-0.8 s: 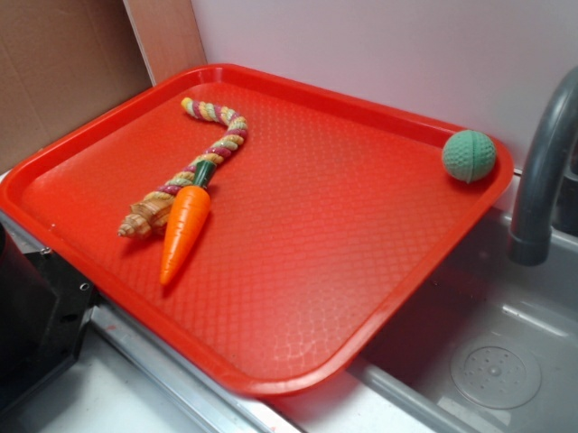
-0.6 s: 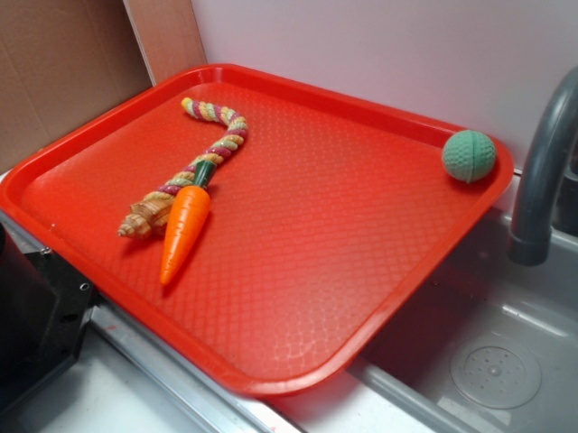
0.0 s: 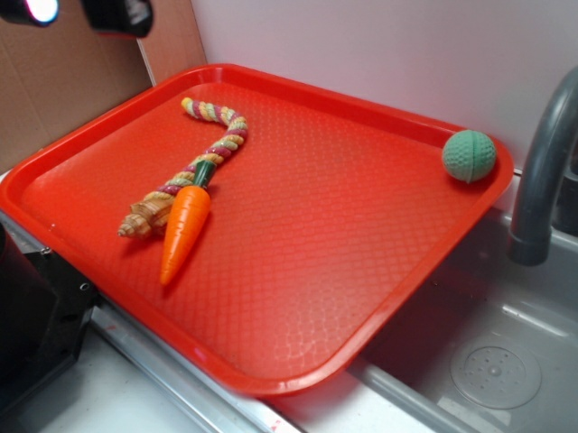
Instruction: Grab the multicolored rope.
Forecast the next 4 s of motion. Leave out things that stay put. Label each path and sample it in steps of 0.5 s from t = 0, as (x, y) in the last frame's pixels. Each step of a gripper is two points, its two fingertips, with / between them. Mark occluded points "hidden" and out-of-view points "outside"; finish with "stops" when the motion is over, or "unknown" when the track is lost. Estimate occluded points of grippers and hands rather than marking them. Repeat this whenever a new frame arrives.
multicolored twisted rope: (217, 152) (217, 152) (217, 152) (219, 153) (221, 155) (206, 157) (183, 139) (204, 111) (216, 94)
robot's right gripper: (54, 29)/(127, 35) (152, 81)/(222, 78) (153, 80)/(223, 78) (174, 108)/(241, 107) (215, 143)/(275, 142) (220, 145)/(265, 142) (205, 103)/(230, 101) (220, 51)/(245, 47) (255, 27)/(283, 25)

